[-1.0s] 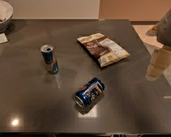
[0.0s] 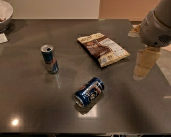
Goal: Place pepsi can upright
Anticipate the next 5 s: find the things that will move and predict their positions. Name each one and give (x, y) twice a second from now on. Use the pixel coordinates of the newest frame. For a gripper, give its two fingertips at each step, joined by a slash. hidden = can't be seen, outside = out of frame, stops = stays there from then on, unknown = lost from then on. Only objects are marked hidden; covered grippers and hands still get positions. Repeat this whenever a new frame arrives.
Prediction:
blue Pepsi can: (90, 92) (90, 92) (90, 92) (90, 92) (90, 92) (90, 92) (90, 93) (90, 92) (91, 86) (86, 76) (82, 75)
robot gripper with beige fingers: (138, 78)/(129, 34) (123, 84)/(109, 39) (112, 93)/(90, 47) (106, 102)/(77, 61) (102, 109)/(70, 71) (100, 113)/(68, 80) (95, 109)/(74, 87) (91, 104)/(79, 88) (90, 98)/(79, 81) (83, 87)/(76, 69) (78, 84)/(73, 66)

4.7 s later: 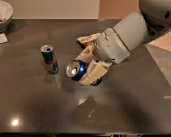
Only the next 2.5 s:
blue Pepsi can: (84, 73) (81, 75) (82, 81) (86, 82) (88, 82) (89, 81)
robot gripper with beige fingers: (80, 83)/(75, 65) (76, 84)/(73, 66) (77, 88)/(77, 70) (81, 88)/(83, 72) (83, 87)/(86, 72) (84, 86)/(88, 71)

